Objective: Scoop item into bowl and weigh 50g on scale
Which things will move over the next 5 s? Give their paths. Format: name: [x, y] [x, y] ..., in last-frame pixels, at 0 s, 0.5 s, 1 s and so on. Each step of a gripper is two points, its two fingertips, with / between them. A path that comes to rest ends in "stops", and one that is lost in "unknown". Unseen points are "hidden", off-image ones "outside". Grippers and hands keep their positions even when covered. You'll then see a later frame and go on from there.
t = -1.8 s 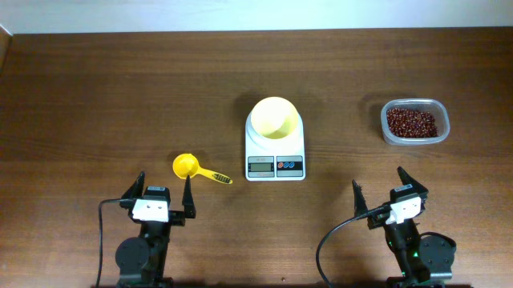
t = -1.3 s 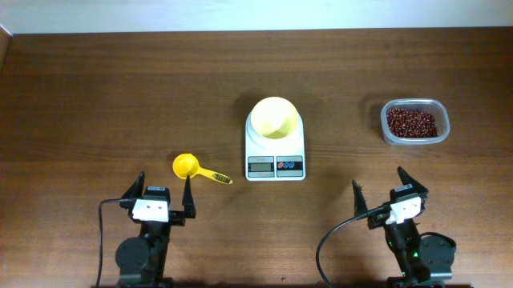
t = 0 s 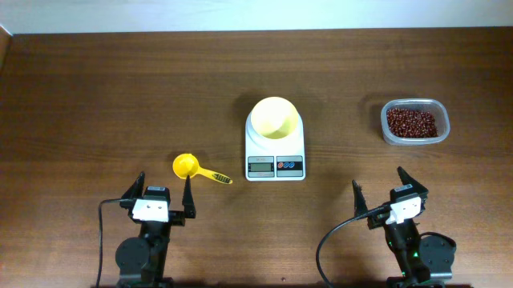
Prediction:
yellow measuring scoop: [198, 170] [198, 170] [198, 170] [198, 170] [198, 170] [198, 170] [198, 170] [198, 170] [198, 172] [200, 159] [199, 151]
robot's left gripper: [145, 173]/[188, 176] [142, 174]/[186, 176] [140, 171]/[184, 173] [131, 143]/[178, 145] [186, 138]/[219, 147] [167, 168]/[197, 148] [168, 190]/[180, 168] [171, 187]/[181, 170] [183, 179]/[183, 178] [187, 169]/[187, 169] [183, 160]/[183, 160]

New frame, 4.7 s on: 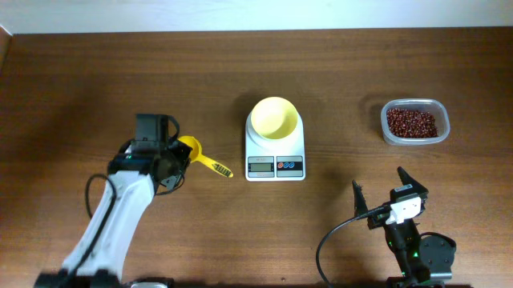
yellow measuring scoop: [201, 155] [202, 149] [217, 146] [216, 147] [219, 153] [241, 164] [244, 167] [245, 166] [250, 165] [286, 160] [322, 156]
robot's left gripper: [185, 162]/[185, 162] [184, 160]/[184, 160] [201, 154]/[201, 154] [201, 154]/[201, 154] [202, 162]/[202, 162] [226, 170]/[226, 170] [229, 173]/[229, 173] [231, 172]/[231, 172] [224, 191]/[239, 155] [223, 192]/[239, 156] [222, 167]/[249, 144]
robot's right gripper: [355, 180]/[397, 168] [355, 181]/[397, 168] [345, 185]/[372, 173] [350, 173]/[360, 173] [255, 161]/[270, 154] [245, 174]/[252, 169] [248, 173]/[253, 171] [252, 172]/[253, 172] [254, 171]/[255, 171] [293, 170]/[293, 170] [307, 167]/[307, 167]

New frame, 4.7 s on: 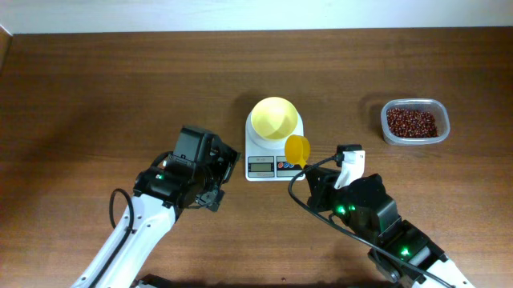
yellow measuring scoop: [302, 158] [339, 154] [375, 151] [402, 149] [391, 152] [381, 154] [380, 153] [379, 154] [378, 152] [378, 149] [378, 144]
robot's left gripper: [223, 192]/[238, 156] [216, 155]/[251, 148] [207, 145]/[245, 141] [207, 144]/[245, 141] [231, 132]/[231, 132] [261, 144]/[261, 144] [273, 168]/[273, 168] [282, 176]/[282, 176] [281, 162]/[281, 162] stops
robot's right gripper: [307, 167]/[307, 167] [312, 163]/[312, 163] [342, 156]/[342, 156] [402, 160]/[402, 160] [380, 160]/[380, 160] [380, 159]/[380, 159] [379, 157]/[379, 157] [377, 158]/[377, 158] [377, 153]/[378, 153] [377, 152]/[378, 152] [378, 148]/[378, 148]

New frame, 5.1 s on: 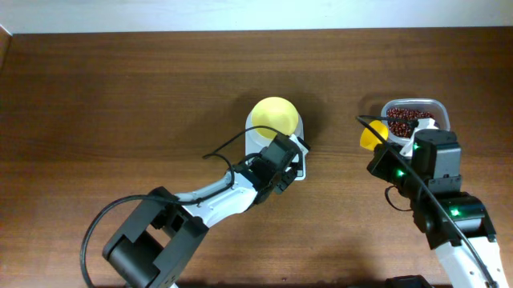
yellow measuring scoop: [378, 143] [378, 144] [378, 144] [382, 119] [379, 94] [354, 122] [356, 125] [353, 120] [347, 107] stops
robot's left gripper: [282, 163]/[282, 163] [280, 161]/[280, 161] [283, 165]/[283, 165] [272, 163]/[272, 163] [180, 119]/[222, 131] [193, 128]/[233, 145] [195, 130]/[235, 147] [196, 130]/[235, 147] [197, 133]/[236, 152] [195, 145]/[220, 180] [193, 145]/[221, 178]
robot's right gripper: [377, 148]/[378, 148] [377, 148]/[377, 148] [377, 148]/[377, 148] [379, 129]/[380, 129] [377, 102]/[377, 102] [354, 127]/[354, 127] [353, 135]/[354, 135] [359, 123]/[359, 124] [349, 114]/[349, 114] stops

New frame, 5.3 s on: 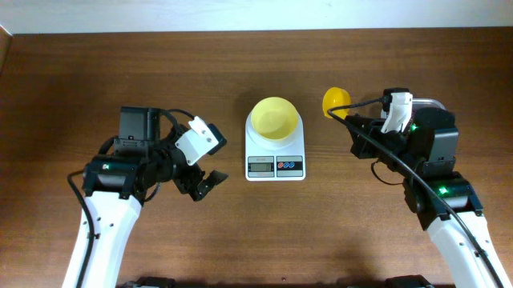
yellow measuring scoop: [344, 111] [341, 117] [355, 126] [369, 136] [419, 129] [424, 124] [415, 124] [421, 129] [426, 124] [403, 116] [343, 106]
robot's right gripper: [348, 119]/[348, 119] [346, 124]/[346, 124] [341, 129]/[341, 129] [344, 135]/[345, 135] [431, 138]/[431, 138] [426, 128]/[426, 128] [409, 136]/[409, 136] [422, 136]/[422, 136] [431, 131]/[431, 131] [427, 125]/[427, 125] [346, 109]/[346, 109]

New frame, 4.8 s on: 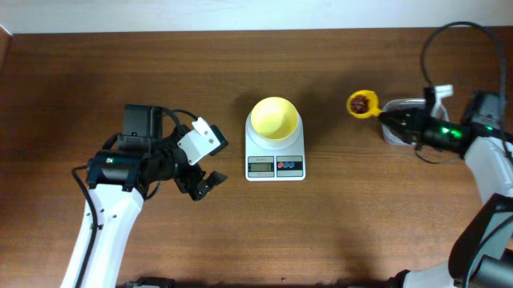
yellow measuring scoop: [371, 108] [301, 103] [294, 106] [290, 108] [291, 106] [287, 104] [292, 92] hidden hidden hidden [398, 119]
robot's right gripper: [380, 117]/[380, 117] [310, 110]/[311, 110] [302, 112]/[302, 112] [302, 115]/[302, 115] [299, 116]/[299, 116] [293, 115]/[293, 115] [311, 95]/[311, 95] [411, 130]/[411, 130] [404, 148]/[404, 148] [401, 150]/[402, 150] [395, 132]/[395, 132]

